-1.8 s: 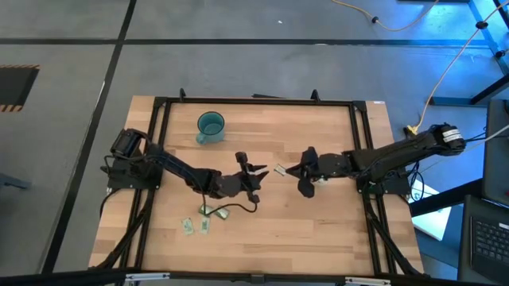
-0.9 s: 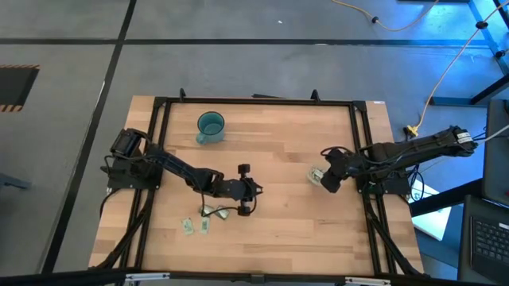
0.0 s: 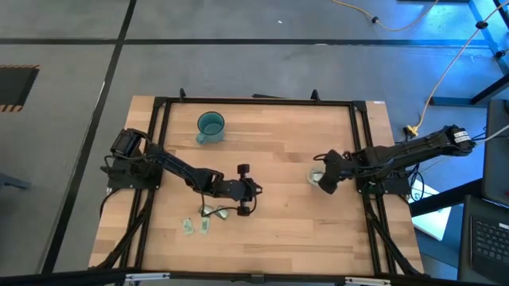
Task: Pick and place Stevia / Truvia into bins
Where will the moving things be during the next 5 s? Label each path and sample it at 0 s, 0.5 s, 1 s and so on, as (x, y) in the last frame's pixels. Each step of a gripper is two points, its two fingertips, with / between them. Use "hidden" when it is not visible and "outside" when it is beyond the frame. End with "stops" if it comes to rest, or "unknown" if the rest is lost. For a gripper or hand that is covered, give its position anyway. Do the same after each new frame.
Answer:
green sweetener packet: (221, 213) (221, 213) hidden hidden hidden hidden (263, 202) (266, 200) (269, 200) stops
robot's left gripper: (262, 189)/(262, 192) (238, 190)/(239, 193) (222, 208)/(222, 211) (221, 208)/(221, 211) (221, 208)/(221, 210) (229, 209)/(229, 209) (263, 208)/(263, 208) (267, 198)/(267, 198) (270, 198)/(270, 198) (272, 197)/(272, 198) (271, 194)/(271, 197)
robot's right gripper: (324, 176)/(326, 174) (314, 174)/(317, 169) (308, 173)/(311, 168) (308, 173)/(311, 168) (308, 173)/(311, 168) (302, 175)/(304, 169) (289, 202)/(286, 194) (277, 208)/(275, 201) (273, 206)/(271, 198) stops

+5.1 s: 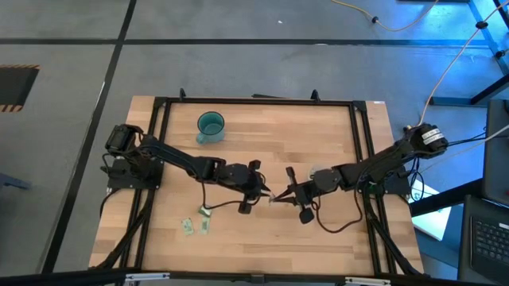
green sweetener packet: (271, 199) (301, 187) (312, 175) (315, 174) (315, 175) hidden hidden hidden hidden hidden (317, 176)
green sweetener packet: (206, 211) (206, 211) (206, 211) (206, 211) (206, 211) (206, 211) hidden hidden hidden hidden (266, 219)
robot's left gripper: (270, 192)/(270, 195) (253, 188)/(253, 193) (253, 189)/(253, 193) (253, 189)/(253, 193) (245, 189)/(245, 193) (213, 206)/(213, 209) (210, 209)/(210, 212) (209, 210)/(210, 211) (209, 211)/(209, 211) (241, 222)/(241, 222) (266, 220)/(266, 220)
robot's right gripper: (273, 202)/(273, 202) (300, 186)/(300, 186) (317, 174)/(317, 174) (317, 173)/(317, 172) (316, 171)/(318, 167) (311, 164)/(314, 160) (309, 164)/(312, 160) (309, 164)/(312, 160) (309, 164)/(312, 160) (298, 173)/(298, 167) (291, 201)/(289, 195)

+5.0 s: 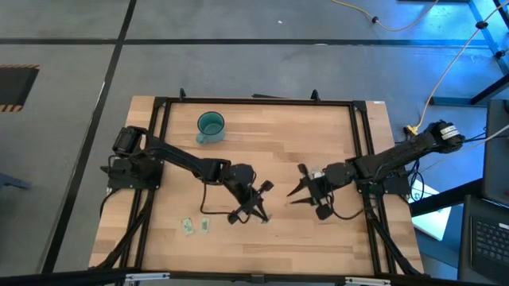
green sweetener packet: (266, 219) (272, 214) (277, 210) (277, 210) (288, 201) (301, 190) (314, 179) stops
robot's left gripper: (267, 220)/(267, 220) (274, 215)/(274, 215) (277, 210)/(277, 210) (279, 209)/(279, 209) (273, 195)/(270, 200) (255, 193)/(253, 197) (255, 195)/(253, 199) (254, 198)/(252, 202) (254, 198)/(252, 202) (254, 198)/(252, 202) (246, 196)/(245, 200)
robot's right gripper: (291, 203)/(288, 196) (282, 210)/(279, 204) (281, 212)/(278, 206) (280, 209)/(280, 209) (287, 208)/(287, 207) (315, 197)/(315, 197) (321, 180)/(321, 179) (321, 178)/(321, 178) (321, 179)/(321, 177) (319, 175)/(321, 171) (314, 166)/(315, 162)

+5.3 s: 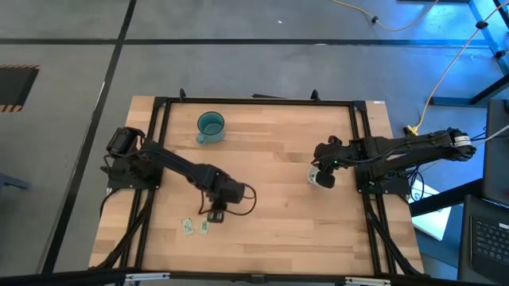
green sweetener packet: (204, 225) hidden hidden hidden hidden hidden (265, 161) stops
robot's left gripper: (226, 203)/(225, 208) (209, 216)/(208, 221) (207, 219)/(207, 224) (207, 220)/(207, 223) (213, 216)/(213, 216) (252, 185)/(252, 185) (269, 167)/(269, 167) (265, 157)/(265, 157) stops
robot's right gripper: (314, 166)/(315, 161) (313, 165)/(314, 161) (312, 165)/(314, 161) (312, 165)/(314, 161) (312, 165)/(314, 161) (300, 164)/(302, 159) (284, 173)/(284, 168) (269, 171)/(270, 167) (267, 167)/(269, 163) stops

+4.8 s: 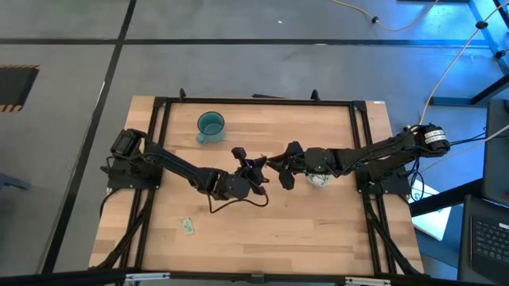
green sweetener packet: (265, 159) (265, 158) (266, 159) (277, 162) (295, 167) (308, 171) (312, 175) stops
robot's left gripper: (266, 157)/(266, 157) (266, 156)/(266, 156) (269, 157)/(269, 157) (269, 158)/(269, 158) (258, 153)/(261, 158) (262, 180)/(262, 185) (256, 200)/(255, 204) (254, 200)/(253, 204) (254, 199)/(253, 204) (254, 199)/(253, 204) (248, 199)/(247, 203)
robot's right gripper: (266, 164)/(268, 160) (267, 164)/(268, 160) (267, 164)/(268, 160) (268, 163)/(268, 162) (277, 164)/(277, 164) (317, 179)/(317, 179) (320, 182)/(320, 181) (320, 182)/(320, 182) (321, 177)/(323, 173) stops

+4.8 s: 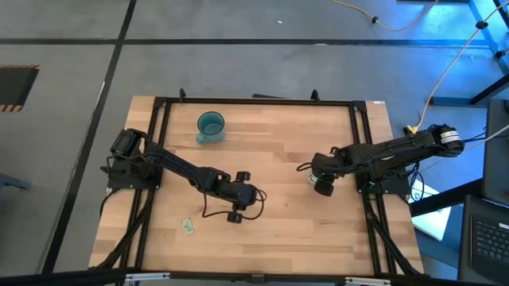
green sweetener packet: (188, 226) (188, 226) (188, 226) hidden hidden hidden hidden (262, 215) (264, 215) (267, 212) (269, 211)
robot's left gripper: (253, 200)/(252, 204) (231, 197)/(231, 201) (196, 210)/(197, 215) (188, 220)/(189, 224) (186, 219)/(187, 222) (187, 221)/(187, 221) (225, 209)/(225, 209) (266, 212)/(266, 213) (267, 212)/(267, 212) (268, 211)/(268, 211) (270, 208)/(270, 208)
robot's right gripper: (320, 177)/(322, 173) (322, 175)/(325, 170) (321, 174)/(323, 169) (321, 174)/(323, 169) (321, 174)/(323, 169) (319, 173)/(322, 168) (298, 175)/(300, 170) (285, 189)/(284, 182) (271, 211)/(268, 204) (271, 215)/(268, 208) (271, 214)/(270, 211)

